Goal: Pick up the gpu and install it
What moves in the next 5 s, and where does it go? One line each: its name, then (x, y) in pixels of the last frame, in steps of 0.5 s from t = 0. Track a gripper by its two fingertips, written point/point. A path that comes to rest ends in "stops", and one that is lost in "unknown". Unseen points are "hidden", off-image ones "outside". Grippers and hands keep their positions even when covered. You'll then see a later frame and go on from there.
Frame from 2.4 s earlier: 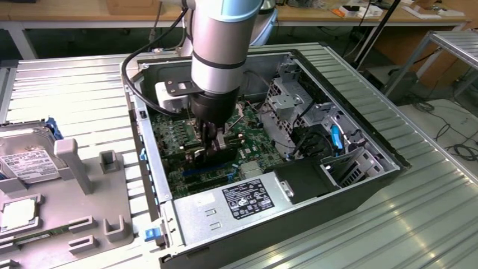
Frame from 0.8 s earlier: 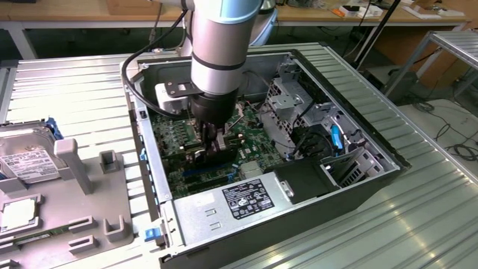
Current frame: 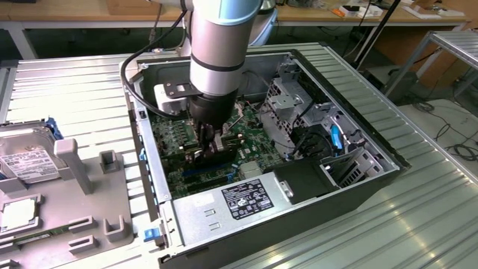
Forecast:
gripper: (203, 152)/(205, 159) (203, 151)/(206, 160) (202, 149)/(207, 161) (202, 149)/(207, 161) (202, 149)/(207, 161) (202, 149)/(207, 161) (203, 144)/(207, 156) (203, 136)/(209, 148) (205, 139)/(207, 146) (206, 142)/(206, 143) (206, 143)/(206, 143)

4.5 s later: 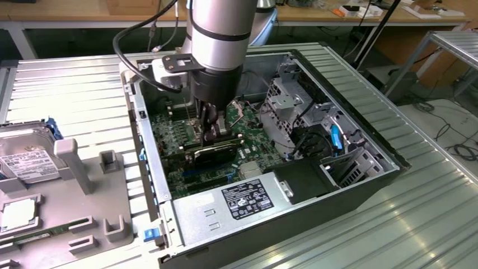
gripper: (206, 142)/(206, 143) (206, 143)/(206, 143) (206, 143)/(206, 143) (206, 143)/(206, 143) (206, 144)/(206, 145) (205, 149)/(205, 149) (205, 151)/(205, 151) (205, 146)/(205, 146) (195, 144)/(195, 144) (187, 145)/(187, 146) (181, 146)/(181, 147)

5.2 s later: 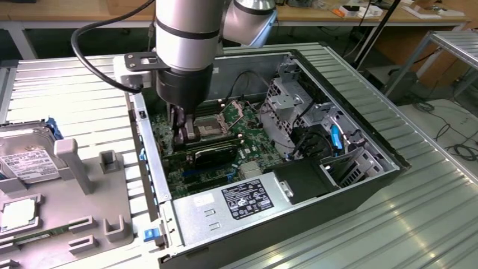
gripper: (179, 147)/(179, 147) (172, 148)/(172, 148) (166, 148)/(166, 148) (166, 148)/(166, 149) (166, 149)/(166, 149) (167, 148)/(167, 148) (166, 147)/(167, 147) (165, 147)/(165, 147) (161, 148)/(162, 148) (165, 147)/(165, 147) (166, 142)/(166, 143)

